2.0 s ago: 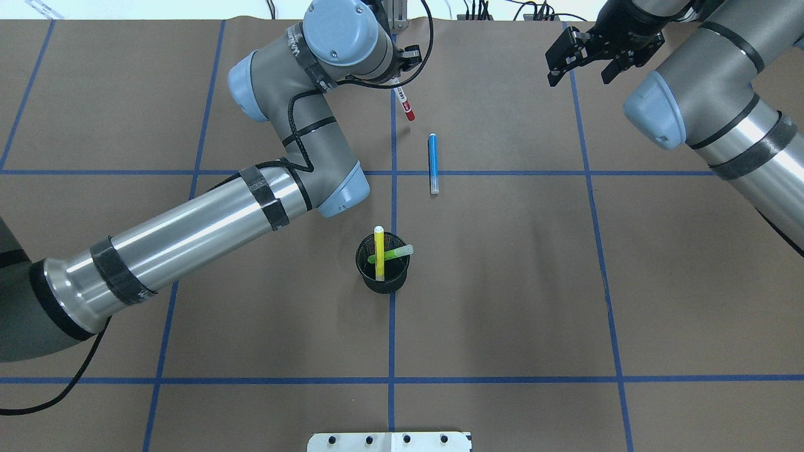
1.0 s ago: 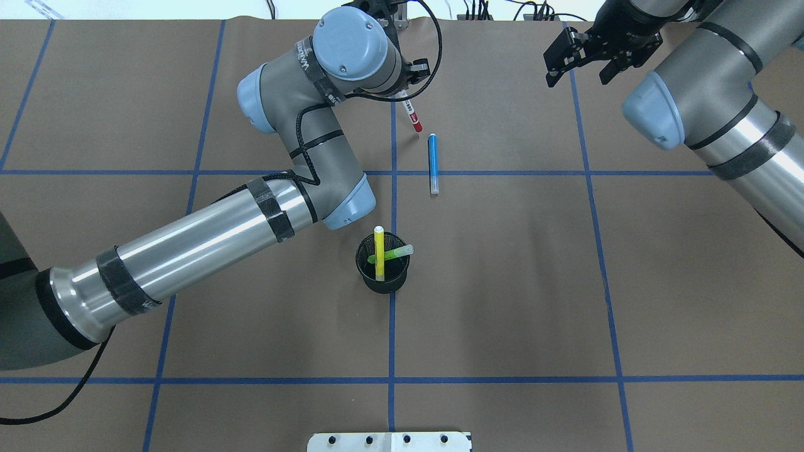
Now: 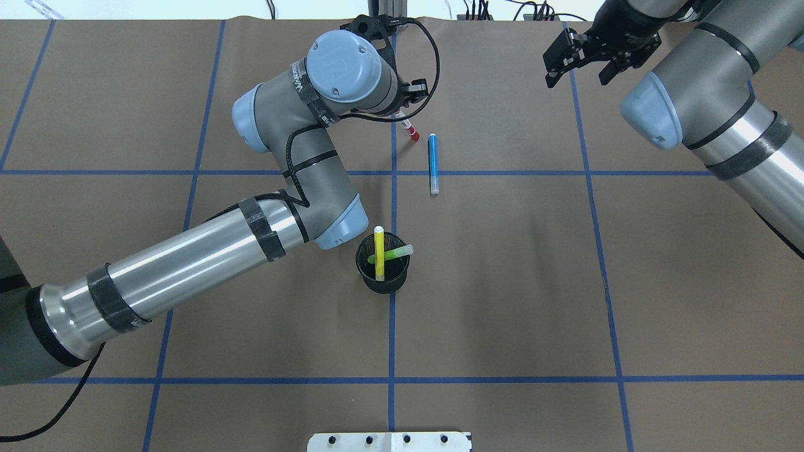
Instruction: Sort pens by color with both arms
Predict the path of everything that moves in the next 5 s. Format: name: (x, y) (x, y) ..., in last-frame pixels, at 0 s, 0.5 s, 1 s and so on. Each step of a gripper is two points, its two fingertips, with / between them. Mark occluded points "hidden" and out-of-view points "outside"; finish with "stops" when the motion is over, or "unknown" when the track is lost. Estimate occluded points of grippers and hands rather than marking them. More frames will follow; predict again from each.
red-capped white marker: (402, 117) (388, 156) (384, 164) stops
robot's left gripper: (393, 104)/(405, 102) (380, 119)/(402, 114) (344, 124)/(369, 122) (262, 114)/(288, 115) (182, 104)/(209, 109) (118, 111)/(144, 117) (102, 113)/(129, 119) stops
robot's right gripper: (550, 84)/(599, 81) (549, 83)/(598, 80) (532, 86)/(582, 83) (481, 114)/(530, 111) (431, 158)/(475, 150) (390, 193)/(432, 182) (378, 235)/(419, 221) (387, 251)/(425, 238) (384, 249)/(417, 239) (389, 249)/(415, 242) (393, 249)/(410, 244)

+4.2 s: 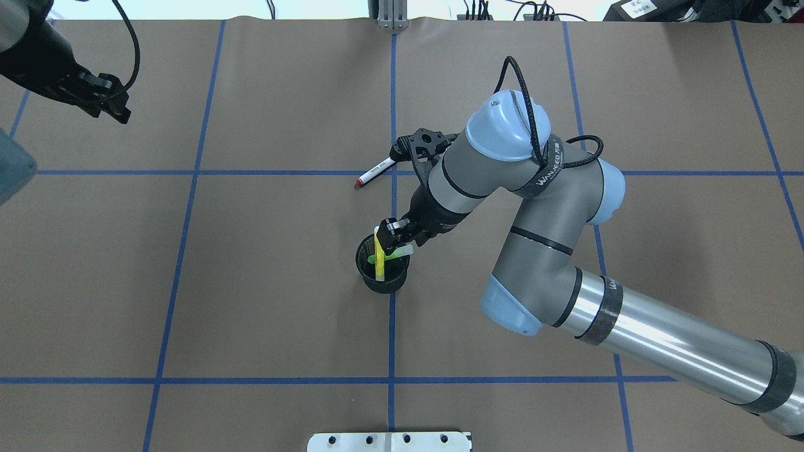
green highlighter: (391, 255) (391, 255) (391, 255) (391, 256) (391, 256) (391, 254) (392, 247) (401, 198) (399, 165) (377, 110) (359, 109)
yellow highlighter: (379, 254) (379, 254) (379, 254) (378, 254) (378, 254) (375, 254) (370, 255) (372, 238) stops
black mesh pen cup: (383, 262) (383, 262) (383, 262) (383, 262) (383, 262) (382, 262) (380, 261) (378, 246) stops
robot's right gripper: (386, 249)/(416, 240) (391, 249)/(412, 243) (394, 250)/(409, 246) (396, 253)/(410, 249) (397, 254)/(407, 252) (396, 255)/(404, 253) (399, 239)/(407, 237) (413, 194)/(422, 193) (400, 152)/(409, 153) (374, 111)/(384, 114) (353, 109)/(363, 111)

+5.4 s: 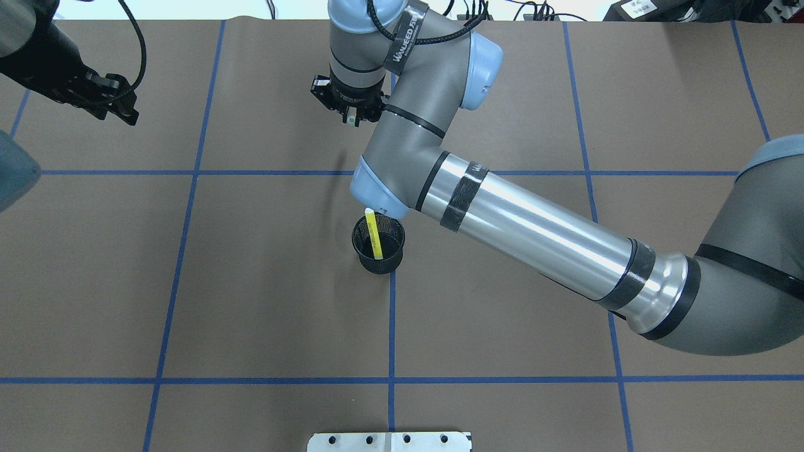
green highlighter: (350, 118) (345, 141) (343, 165) (326, 173) (304, 173) (281, 174) (276, 175) (276, 175) (276, 175) hidden hidden
robot's left gripper: (106, 115)/(135, 120) (106, 115)/(135, 120) (106, 115)/(136, 120) (116, 117)/(146, 122) (154, 127)/(184, 128) (227, 143)/(256, 137) (297, 169)/(324, 160) (333, 182)/(360, 173) (350, 198)/(375, 188) (363, 202)/(388, 191) (361, 200)/(387, 189)
robot's right gripper: (349, 118)/(358, 121) (343, 135)/(352, 137) (337, 136)/(352, 140) (332, 133)/(364, 138) (398, 127)/(446, 128) (501, 106)/(545, 106) (582, 86)/(624, 86) (707, 59)/(755, 51) outside outside outside

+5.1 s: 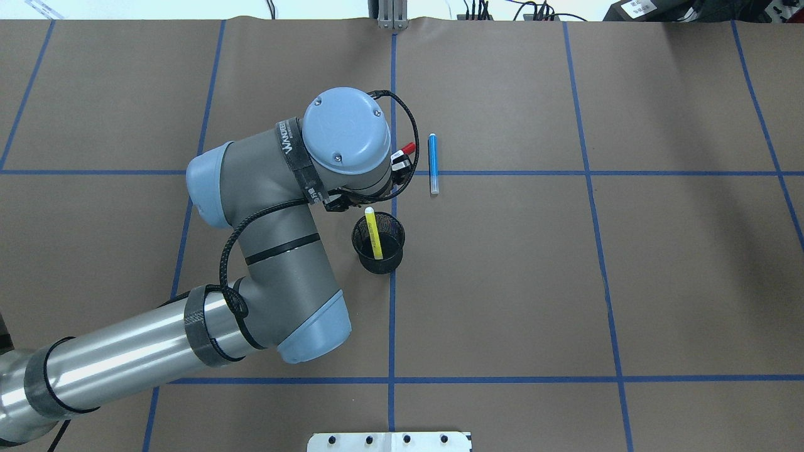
yellow highlighter: (373, 234) (373, 234) (373, 234) (373, 234) (373, 234) (373, 234) (373, 235) (373, 237) (371, 236) (332, 200) (242, 120)
robot's left gripper: (360, 201)/(386, 189) (357, 214)/(382, 203) (364, 222)/(388, 212) (362, 220)/(387, 211) (360, 214)/(382, 206) (362, 213)/(378, 207) (362, 213)/(374, 208) (366, 212)/(375, 209) (355, 202)/(365, 199) (308, 141)/(320, 138) (225, 79)/(237, 78)

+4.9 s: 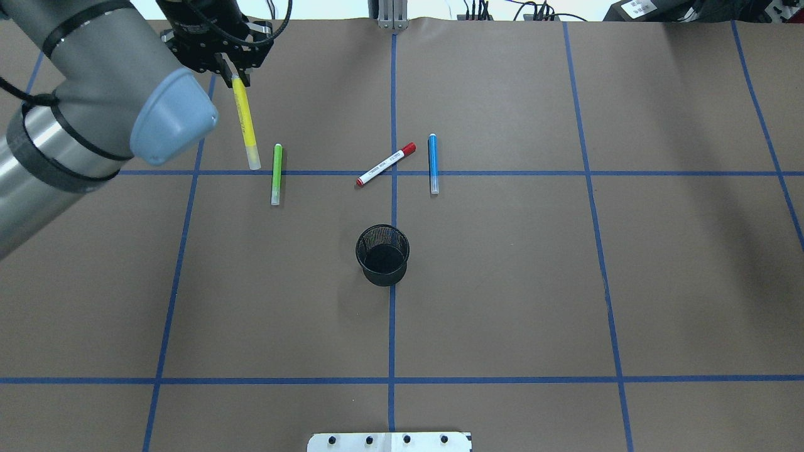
yellow highlighter: (246, 122) (222, 112) (228, 133) (234, 154) (237, 170) (232, 171) stops
robot's left gripper: (234, 84)/(247, 83) (207, 67)/(218, 68) (212, 77)/(222, 78) (233, 121)/(242, 123) (241, 139)/(250, 141) (227, 119)/(266, 125) (138, 67)/(190, 73) outside/(34, 83) outside outside outside

